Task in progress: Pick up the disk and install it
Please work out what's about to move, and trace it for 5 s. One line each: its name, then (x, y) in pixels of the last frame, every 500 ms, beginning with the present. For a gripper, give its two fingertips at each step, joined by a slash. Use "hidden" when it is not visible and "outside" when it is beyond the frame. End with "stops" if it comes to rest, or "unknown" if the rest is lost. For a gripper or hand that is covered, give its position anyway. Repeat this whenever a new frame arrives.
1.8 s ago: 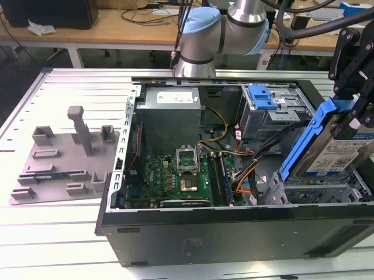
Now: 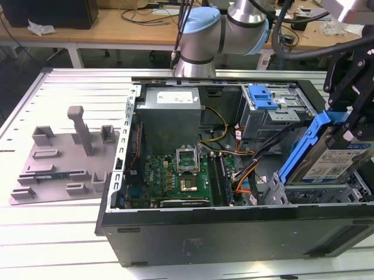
hard disk in blue caddy: (327, 152) (325, 155) (324, 158) (322, 161) (321, 164) (321, 165) (321, 165) (319, 166) (311, 176) (300, 191) (300, 191)
gripper: (325, 130)/(334, 145) (324, 133)/(332, 149) (322, 137)/(331, 152) (321, 142)/(329, 158) (320, 147)/(329, 163) (319, 145)/(330, 165) (321, 142)/(331, 162) (321, 139)/(332, 158) (321, 137)/(333, 158) stops

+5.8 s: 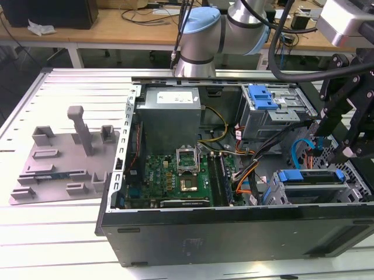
gripper: (321, 136)/(335, 159) (315, 126)/(328, 148) (308, 111)/(320, 129) (327, 111)/(340, 128) (334, 117)/(349, 133) (335, 116)/(348, 133) (341, 117)/(354, 132) (339, 120)/(350, 135) (329, 118)/(338, 132) (334, 118)/(344, 131) (334, 119)/(344, 132)

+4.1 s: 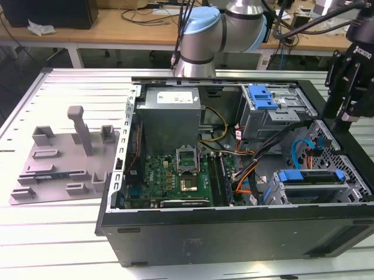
gripper: (328, 118)/(338, 131) (334, 118)/(344, 131) (334, 120)/(343, 132) (336, 126)/(342, 133) (334, 129)/(341, 136) (331, 132)/(337, 139) (330, 131)/(336, 136) (326, 133)/(332, 139) (324, 136)/(329, 142) stops

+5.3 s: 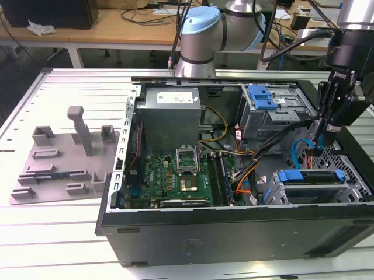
gripper: (322, 139)/(327, 144) (323, 141)/(325, 143) (323, 141)/(325, 143) (325, 141)/(326, 143) (327, 146)/(328, 148) (323, 146)/(324, 149) (323, 147)/(324, 149) (327, 153)/(329, 156) stops

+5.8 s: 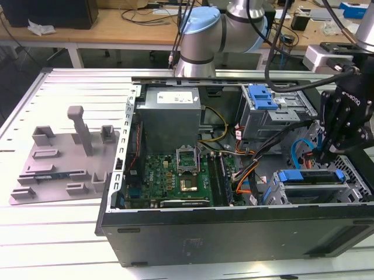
gripper: (325, 156)/(326, 158) (328, 157)/(330, 160) (331, 161)/(333, 164) stops

